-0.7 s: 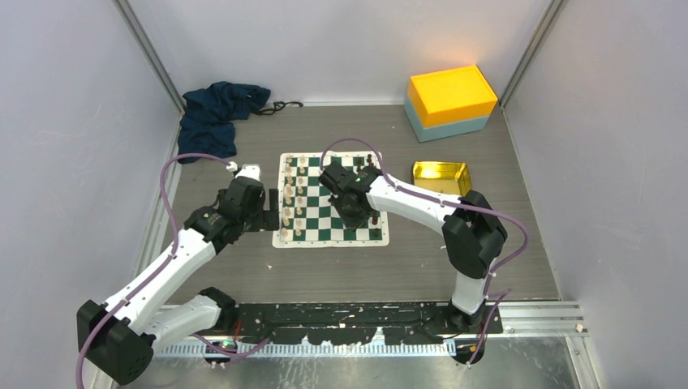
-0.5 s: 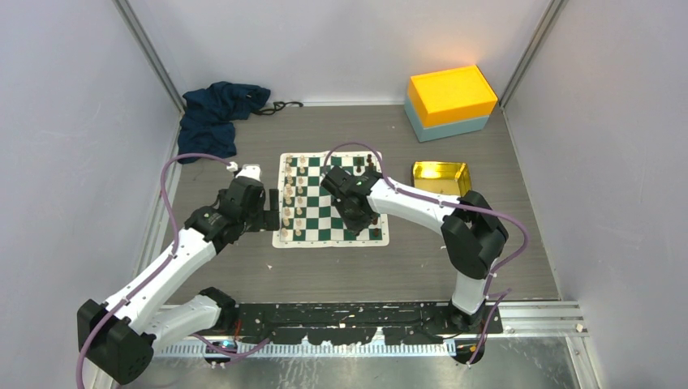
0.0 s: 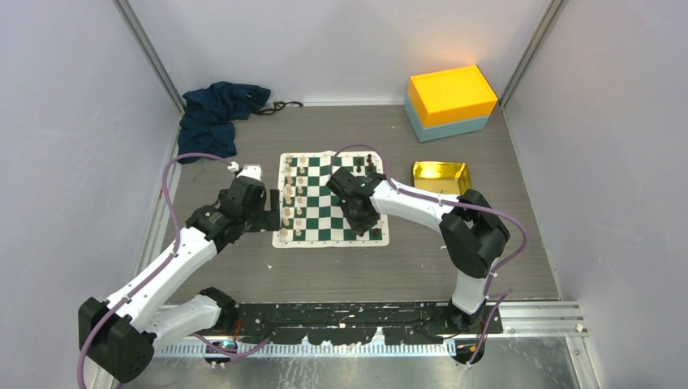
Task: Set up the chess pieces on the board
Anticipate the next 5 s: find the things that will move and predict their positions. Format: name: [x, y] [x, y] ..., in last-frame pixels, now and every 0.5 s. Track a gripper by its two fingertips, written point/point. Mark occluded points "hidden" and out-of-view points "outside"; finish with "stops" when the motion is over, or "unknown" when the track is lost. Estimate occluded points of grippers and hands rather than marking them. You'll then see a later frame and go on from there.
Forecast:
robot's right gripper: [360, 231]/[363, 230] [362, 231]/[364, 230] [361, 230]/[363, 229] [362, 232]/[364, 231] [362, 233]/[364, 232] [362, 233]/[365, 232] [361, 234]/[367, 232] [356, 222]/[362, 219] [380, 187]/[389, 186] [403, 178]/[413, 177] [406, 179]/[416, 179]

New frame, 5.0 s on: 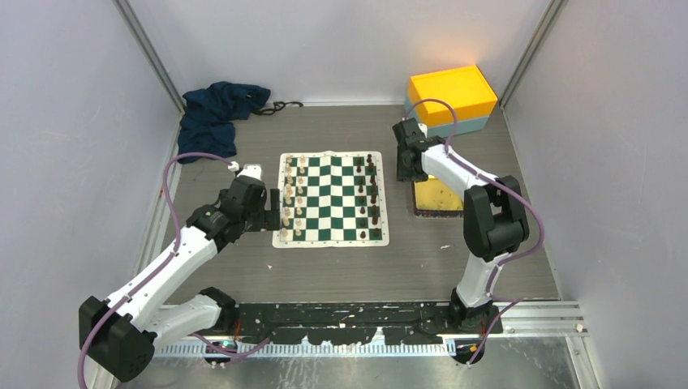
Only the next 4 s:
gold metal tin: [442, 189] [443, 190] [446, 188] [458, 180] [464, 176] stops
robot's left gripper: [243, 218]/[276, 218] [242, 219]/[275, 219] [241, 219]/[274, 219] [241, 218]/[274, 218] [238, 213]/[271, 212] [237, 211]/[271, 210] [235, 198]/[269, 197] [236, 172]/[269, 171] [240, 169]/[271, 166]
robot's right gripper: [406, 180]/[417, 180] [414, 185]/[417, 185] [416, 182]/[416, 182] [435, 170]/[436, 170] [435, 171]/[436, 171] [429, 174]/[437, 175] [429, 151]/[439, 152] [401, 149]/[413, 149] [405, 156]/[419, 157]

